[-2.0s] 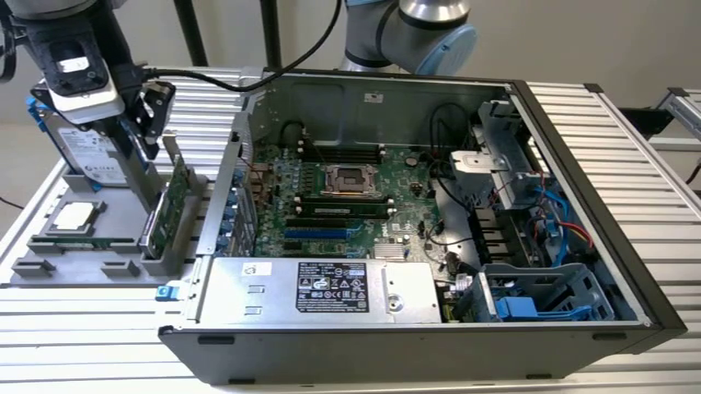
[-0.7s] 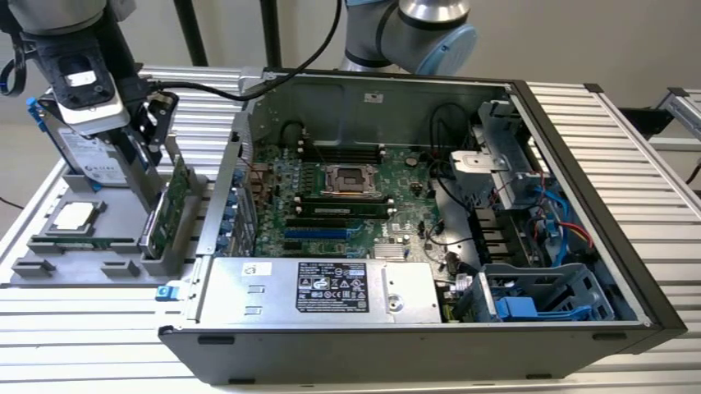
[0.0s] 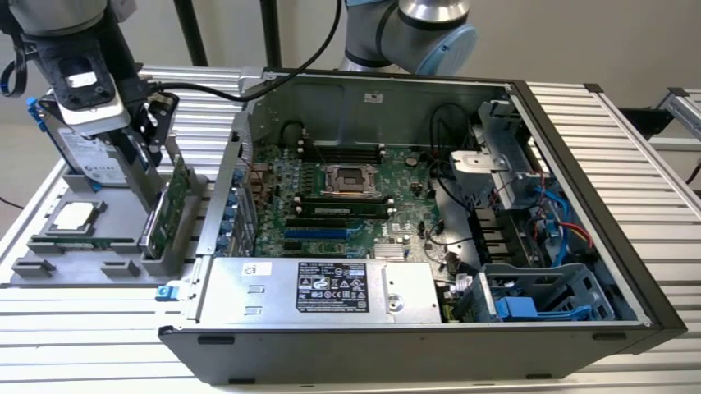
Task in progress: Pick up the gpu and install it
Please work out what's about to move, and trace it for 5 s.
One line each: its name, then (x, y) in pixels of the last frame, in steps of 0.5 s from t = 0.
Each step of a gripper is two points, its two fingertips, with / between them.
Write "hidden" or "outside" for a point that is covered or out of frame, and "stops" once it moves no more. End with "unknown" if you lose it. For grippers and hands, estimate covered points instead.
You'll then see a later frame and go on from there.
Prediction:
gripper: (175, 157)/(104, 153) (175, 158)/(104, 154) (176, 160)/(105, 156) (176, 161)/(106, 157) (177, 162)/(107, 158) (177, 164)/(107, 160) (178, 165)/(108, 161) (178, 166)/(109, 162) (179, 167)/(110, 163) stops

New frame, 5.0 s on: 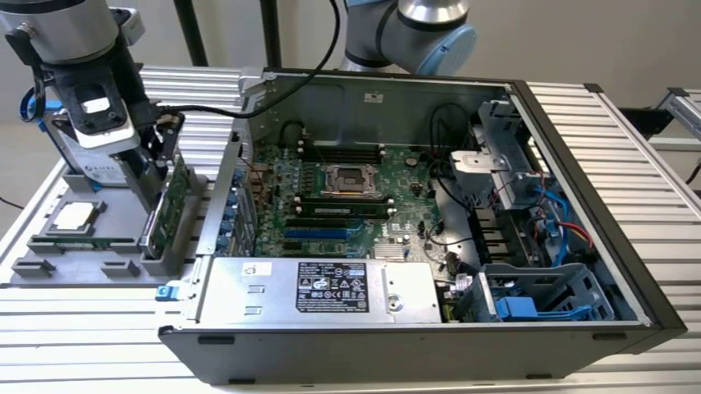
gripper: (180, 171)/(112, 167) (181, 173)/(113, 169) (181, 174)/(114, 170) (182, 175)/(115, 172) (183, 177)/(116, 174) (183, 179)/(117, 175) (183, 182)/(117, 178) (184, 185)/(117, 182) (185, 189)/(119, 185) (185, 191)/(120, 188) (186, 194)/(121, 190)

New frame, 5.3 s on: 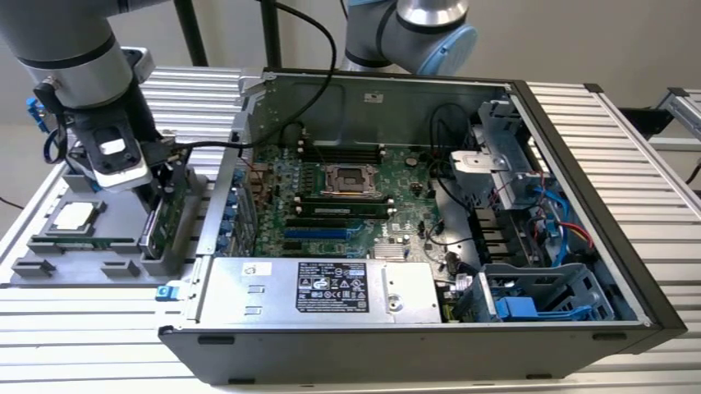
gripper: (187, 195)/(122, 192) (188, 198)/(124, 195) (189, 201)/(126, 198) (190, 204)/(127, 201) (191, 206)/(129, 202) (191, 206)/(129, 203) (191, 207)/(129, 203) (164, 210)/(164, 210) stops

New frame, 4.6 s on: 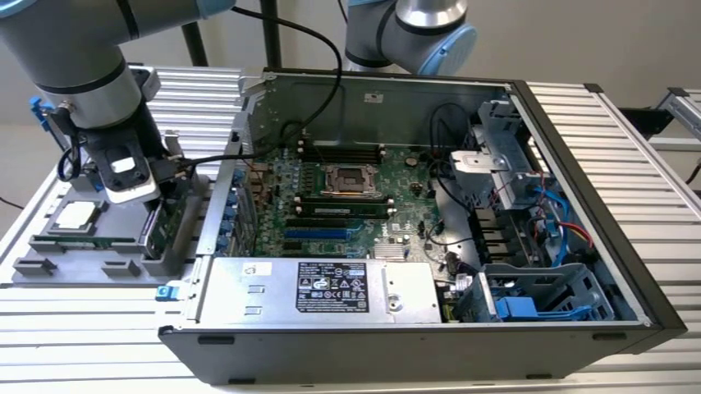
green graphics card: (169, 211) (169, 211) (169, 211) (169, 211) (168, 210) (166, 209) (165, 207) (164, 205) (162, 203) stops
gripper: (164, 211)/(164, 211) (164, 211)/(164, 211) (164, 211)/(164, 211) (164, 211)/(164, 211) (163, 210)/(163, 210) (161, 206)/(161, 206) (160, 204)/(160, 204) (159, 202)/(159, 202) (158, 200)/(158, 200) stops

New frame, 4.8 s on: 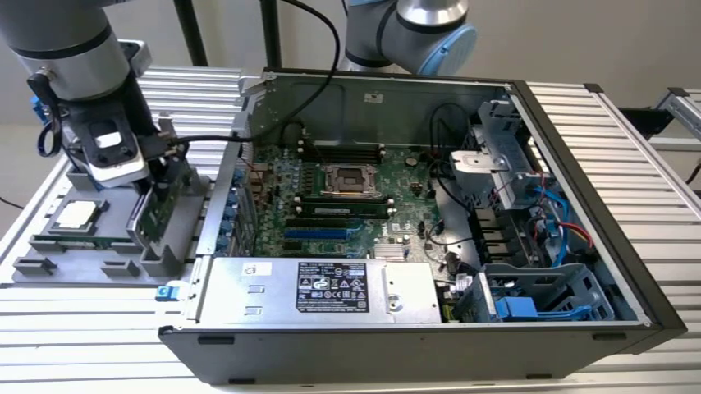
green graphics card: (160, 199) (159, 198) (157, 196) (156, 194) (155, 192) (153, 189) (151, 185) (149, 182) (147, 178) (145, 174) (142, 171)
gripper: (156, 196)/(156, 196) (154, 194)/(154, 194) (153, 193)/(153, 193) (152, 191)/(152, 191) (150, 188)/(150, 188) (149, 185)/(149, 185) (146, 181)/(146, 181) (144, 177)/(144, 177) (142, 173)/(142, 173) (140, 169)/(140, 169) (138, 165)/(138, 165)

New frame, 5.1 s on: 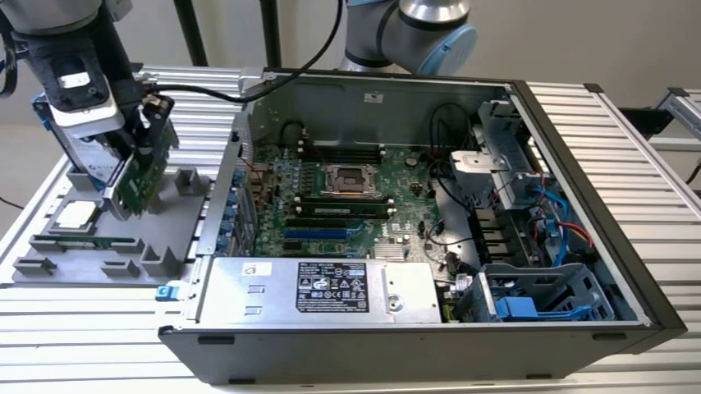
green graphics card: (142, 170) (141, 167) (139, 163) (136, 159) (134, 154) (131, 149) (129, 144) (127, 139) (124, 135) (121, 130) (119, 126)
gripper: (138, 165)/(138, 165) (136, 162)/(136, 162) (135, 158)/(135, 158) (132, 154)/(132, 154) (130, 150)/(130, 150) (128, 145)/(128, 145) (125, 140)/(125, 140) (122, 135)/(122, 135) (120, 130)/(120, 130) (118, 125)/(118, 125) (115, 120)/(115, 120)

